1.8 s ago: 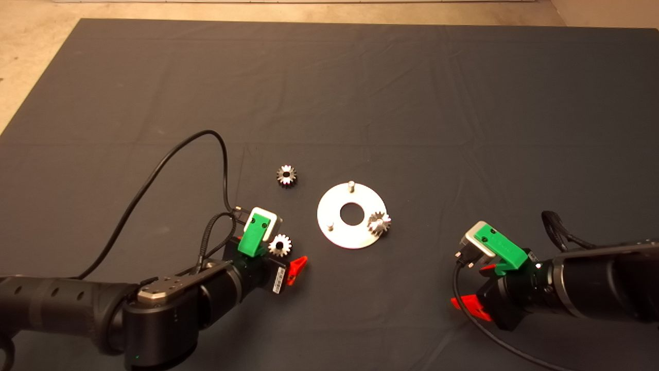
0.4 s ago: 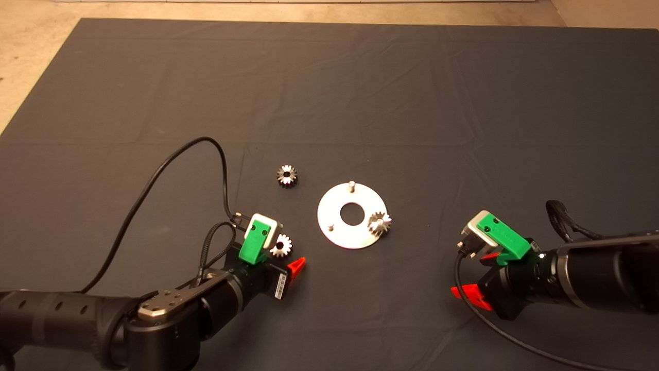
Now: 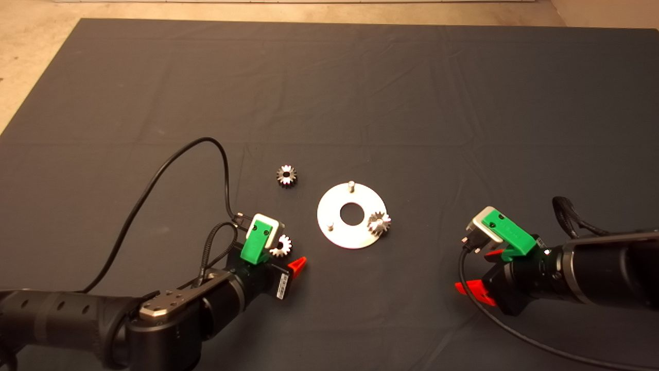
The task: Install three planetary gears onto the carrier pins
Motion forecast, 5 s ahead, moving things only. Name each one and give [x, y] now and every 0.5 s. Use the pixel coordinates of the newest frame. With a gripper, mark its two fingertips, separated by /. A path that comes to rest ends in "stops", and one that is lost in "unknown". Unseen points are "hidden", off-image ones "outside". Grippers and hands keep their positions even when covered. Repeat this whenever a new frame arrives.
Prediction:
robot's left gripper: [271, 245]/[300, 258] [271, 244]/[300, 256] [271, 249]/[297, 263] [268, 234]/[293, 247] [267, 233]/[293, 246] [273, 239]/[299, 255] [272, 238]/[298, 253] stops
robot's right gripper: [459, 284]/[485, 260] [461, 273]/[488, 250] [462, 269]/[489, 246] [462, 271]/[489, 247] [464, 270]/[490, 247] [465, 265]/[492, 242] [466, 258]/[494, 235] stops

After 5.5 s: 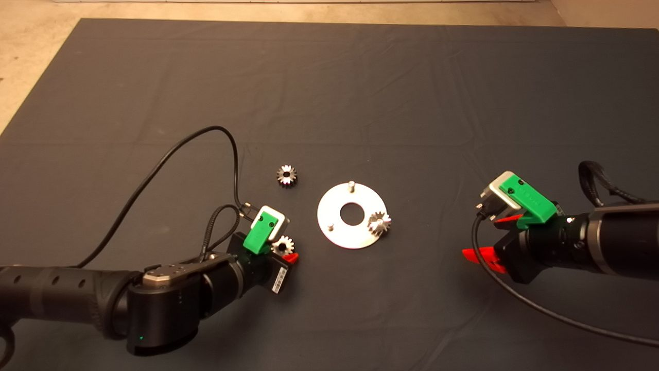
small silver gear: [283, 246] [284, 247] [284, 247] [283, 246] [279, 238] [294, 233] [310, 229] [312, 222] [314, 218] [321, 217] [326, 217]
robot's left gripper: [275, 245]/[293, 255] [276, 245]/[292, 254] [277, 246]/[291, 255] [278, 247]/[290, 255] [273, 237]/[285, 245] [293, 230]/[305, 239] [309, 228]/[321, 237] [305, 221]/[318, 230] [305, 218]/[318, 227] [317, 213]/[329, 222] [325, 215]/[337, 223]

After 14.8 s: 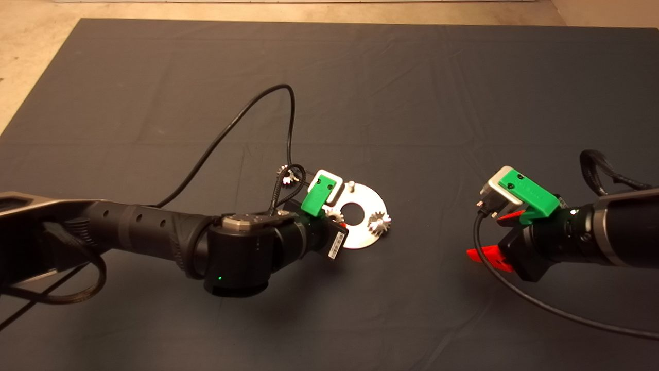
robot's left gripper: [327, 218]/[340, 224] [325, 217]/[337, 223] [321, 216]/[334, 223] [322, 218]/[334, 225] [322, 218]/[335, 225] [322, 218]/[335, 225] [321, 218]/[337, 225] [320, 217]/[340, 227] [310, 216]/[331, 227] [296, 207]/[318, 220] [286, 201]/[307, 214]
robot's right gripper: [472, 251]/[499, 225] [472, 251]/[498, 225] [472, 251]/[498, 225] [471, 251]/[498, 225] [471, 251]/[498, 225] [471, 251]/[498, 225] [471, 251]/[498, 225] [471, 251]/[498, 225] [471, 251]/[498, 225] [472, 251]/[498, 225] [452, 258]/[476, 228]

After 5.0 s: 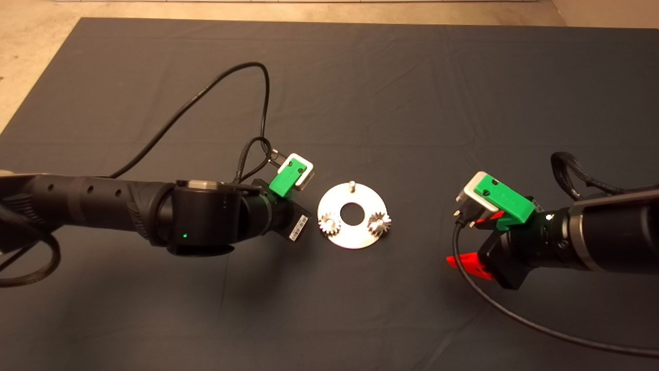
robot's left gripper: [286, 201]/[307, 214] [286, 199]/[306, 213] [281, 191]/[301, 203] [277, 176]/[297, 187] [284, 176]/[303, 187] [282, 174]/[302, 185] [282, 171]/[301, 182] [279, 168]/[297, 178] [276, 166]/[294, 176] stops
robot's right gripper: [452, 258]/[476, 228] [452, 271]/[475, 241] [453, 304]/[474, 273] [448, 307]/[468, 274] [446, 313]/[465, 279] [448, 317]/[467, 282] [449, 320]/[469, 285] [449, 322]/[468, 287] [447, 325]/[466, 289] stops

